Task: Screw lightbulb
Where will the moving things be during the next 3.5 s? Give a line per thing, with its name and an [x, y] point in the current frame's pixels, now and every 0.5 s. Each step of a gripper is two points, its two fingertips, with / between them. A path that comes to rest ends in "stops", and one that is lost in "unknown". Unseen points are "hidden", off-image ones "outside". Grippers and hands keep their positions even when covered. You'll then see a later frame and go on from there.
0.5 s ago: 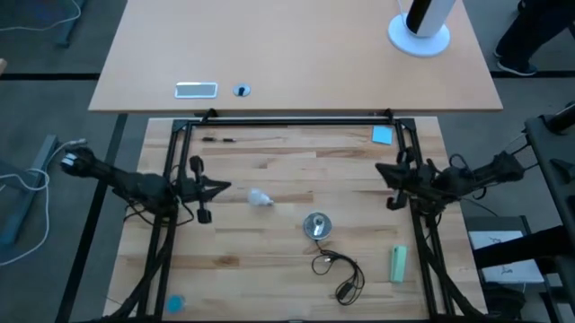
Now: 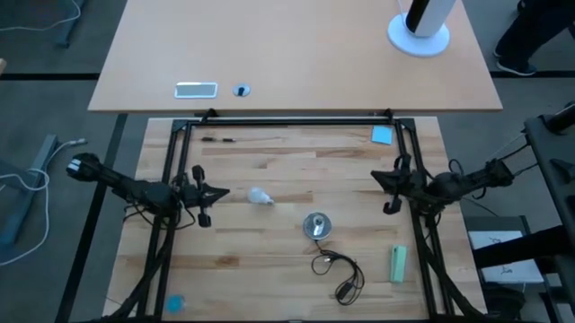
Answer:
robot's left gripper: [230, 191]/[230, 191] [233, 195]/[233, 195] [235, 199]/[235, 199] [236, 201]/[236, 201] stops

